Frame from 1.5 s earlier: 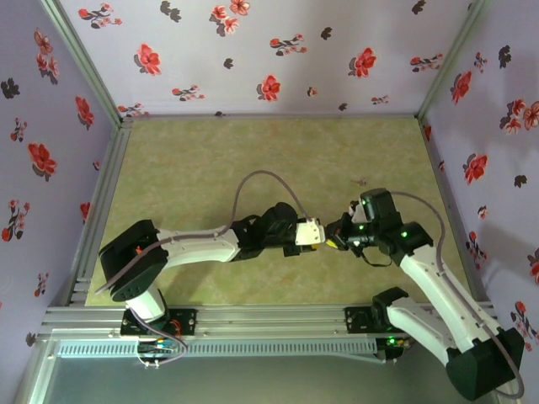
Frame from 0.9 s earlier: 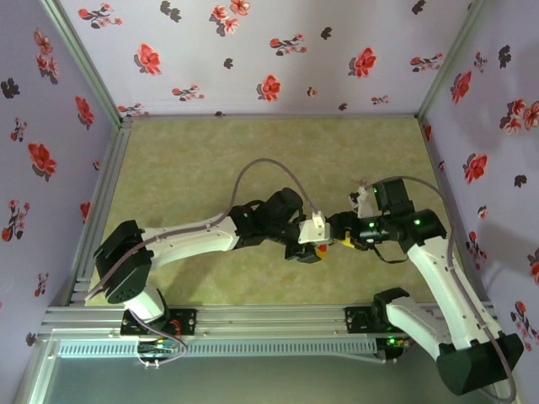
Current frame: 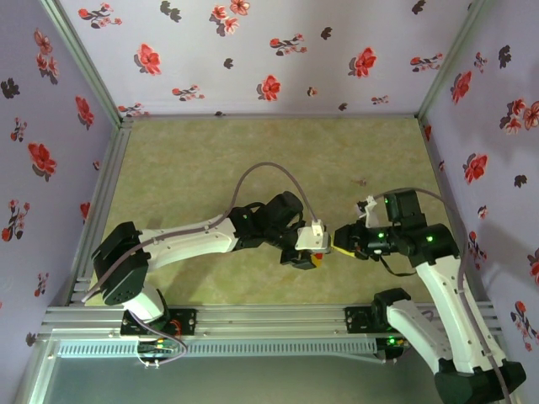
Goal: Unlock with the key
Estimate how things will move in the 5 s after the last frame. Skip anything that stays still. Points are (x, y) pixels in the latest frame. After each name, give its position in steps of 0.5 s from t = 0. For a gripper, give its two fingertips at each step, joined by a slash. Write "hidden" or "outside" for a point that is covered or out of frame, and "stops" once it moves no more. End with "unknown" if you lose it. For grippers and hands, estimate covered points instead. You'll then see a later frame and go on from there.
red padlock: (315, 255) (314, 256) (313, 257) hidden hidden hidden hidden hidden (304, 180) (292, 182) (277, 189)
robot's left gripper: (321, 250)/(320, 263) (319, 252)/(318, 265) (318, 253)/(316, 265) (315, 247)/(315, 260) (316, 244)/(317, 256) (306, 228)/(308, 241) (309, 209)/(313, 220) (300, 192)/(308, 202) (309, 178)/(319, 184) (292, 175)/(303, 180) (273, 189)/(282, 196)
robot's right gripper: (330, 242)/(334, 245) (328, 249)/(331, 251) (327, 251)/(327, 251) (323, 248)/(323, 248) (320, 239)/(320, 239) (313, 234)/(313, 234) (317, 217)/(318, 220) (340, 195)/(350, 215) (322, 220)/(335, 226) (323, 222)/(341, 225) (327, 225)/(347, 228)

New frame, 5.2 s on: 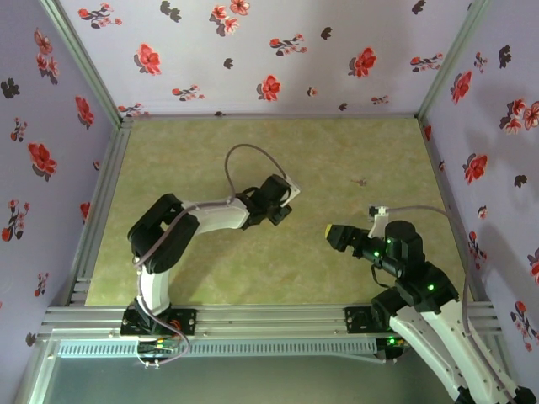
red padlock: hidden hidden (288, 248) (281, 243) (281, 243) (281, 243) (281, 243) (280, 242) hidden (289, 222) (289, 222)
robot's left gripper: (278, 199)/(286, 207) (294, 225)/(300, 234) (285, 234)/(296, 254) (225, 194)/(254, 202) (195, 200)/(226, 202) (187, 203)/(219, 204) (186, 203)/(218, 204) (186, 202)/(217, 203) (186, 202)/(218, 203) (186, 202)/(218, 202) (222, 199)/(251, 204)
robot's right gripper: (329, 227)/(348, 230) (333, 229)/(355, 233) (332, 231)/(356, 236) (303, 237)/(327, 226) (286, 254)/(289, 227) (283, 253)/(282, 228) (286, 253)/(286, 234) (287, 248)/(290, 239) (285, 229)/(294, 227) (286, 204)/(307, 205) (363, 180)/(376, 184)

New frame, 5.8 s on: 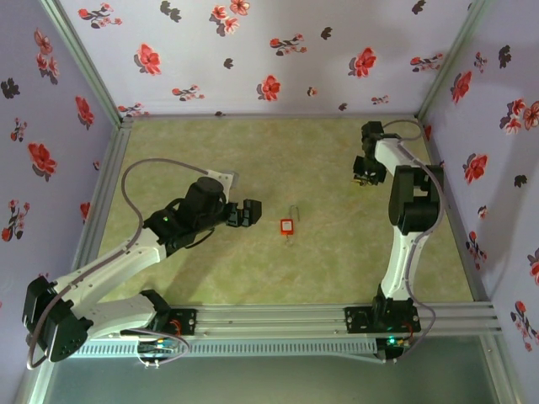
small metal key on a ring: (360, 182) (359, 184) (348, 187) (326, 186) (304, 186) (289, 193) (294, 196) (300, 198) (300, 191) (299, 187) (298, 186)
robot's left gripper: (230, 200)/(259, 205) (231, 199)/(259, 204) (262, 195)/(284, 192) (291, 188)/(305, 175) (301, 193)/(308, 172) (304, 188)/(306, 173) (300, 182)/(300, 177) (299, 182)/(299, 181) (297, 165)/(297, 165) (301, 169)/(301, 169) (304, 169)/(304, 168)
robot's right gripper: (361, 180)/(368, 182) (364, 182)/(364, 182) (357, 181)/(357, 181) (340, 175)/(340, 175) (306, 180)/(306, 180) (295, 192)/(295, 192) (299, 197)/(299, 197) (306, 198)/(306, 199) (307, 184)/(312, 194) (301, 185)/(301, 192) (300, 185)/(300, 188)

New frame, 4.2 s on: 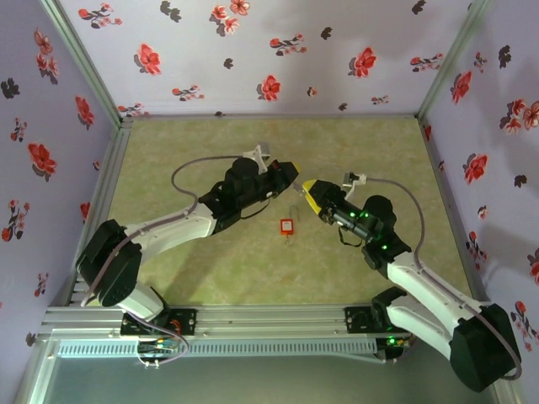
red padlock: hidden hidden hidden hidden (142, 248) (142, 248) (142, 248) (147, 248) (168, 242) (194, 233) (202, 230)
small metal key on a ring: (300, 188) (299, 187) (298, 185) (303, 189) (313, 210) (316, 216) (316, 217) stops
robot's left gripper: (299, 168)/(300, 168) (302, 170)/(303, 169) (305, 168)/(305, 168) (275, 177)/(289, 166) (158, 205)/(185, 186) (131, 252)/(154, 228) (132, 255)/(152, 233) (136, 253)/(150, 236) (161, 242)/(175, 230) (192, 231)/(209, 218) (198, 225)/(222, 215)
robot's right gripper: (305, 184)/(307, 194) (301, 185)/(301, 190) (300, 185)/(300, 186) (304, 191)/(305, 191) (319, 211)/(319, 212) (319, 217)/(319, 217) (320, 215)/(321, 216) (322, 218)/(323, 219) stops

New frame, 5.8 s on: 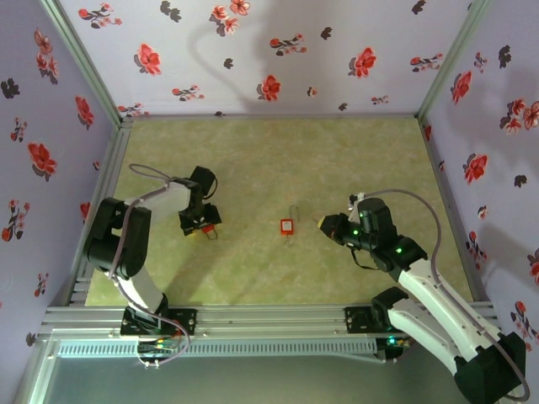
red padlock: (208, 228) (207, 229) (246, 204) (267, 208) (276, 212) hidden hidden hidden hidden (289, 219) (295, 214)
small metal key on a ring: (316, 222) (316, 223) (312, 219) (302, 226) (298, 227) (298, 226) (299, 226) (299, 226) hidden hidden hidden
robot's left gripper: (196, 230)/(214, 224) (199, 229)/(209, 226) (253, 195)/(260, 204) (274, 202)/(273, 214) (283, 210)/(280, 223) (286, 215)/(283, 227) (286, 216)/(283, 228) (288, 216)/(285, 228) (289, 218)/(287, 231) (291, 218)/(289, 230) (295, 201)/(295, 211)
robot's right gripper: (321, 223)/(322, 224) (322, 224)/(322, 225) (319, 219)/(319, 219) (305, 228)/(306, 228) (303, 227)/(304, 227) (303, 226)/(304, 226) (302, 227)/(303, 228) (302, 227)/(303, 227) (302, 226)/(302, 226) (297, 224)/(298, 225) (301, 209)/(302, 210)

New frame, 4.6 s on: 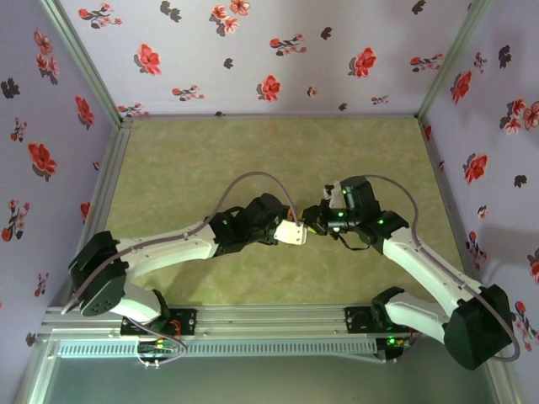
red padlock: (289, 219) (297, 212) (298, 213) (293, 221) (294, 226) (294, 230) (295, 235) (295, 236) (294, 235) (292, 220) (287, 193)
small metal key on a ring: hidden hidden (310, 212) (303, 215) (303, 220) (303, 225) (303, 231) (303, 231) (302, 230) (299, 214) (292, 184)
robot's left gripper: (291, 214)/(290, 226) (296, 198)/(297, 207) (300, 208)/(303, 221) (298, 215)/(299, 227) (299, 230)/(297, 241) (296, 235)/(294, 246) (298, 235)/(296, 246) (299, 235)/(296, 246) (297, 236)/(295, 247) (295, 219)/(296, 231) (281, 183)/(290, 188)
robot's right gripper: (297, 221)/(298, 221) (304, 204)/(304, 205) (334, 187)/(336, 203) (327, 209)/(338, 210) (315, 227)/(325, 206) (307, 230)/(310, 207) (302, 238)/(302, 217) (301, 235)/(302, 225) (301, 231)/(301, 230) (301, 224)/(304, 215) (310, 207)/(321, 199)

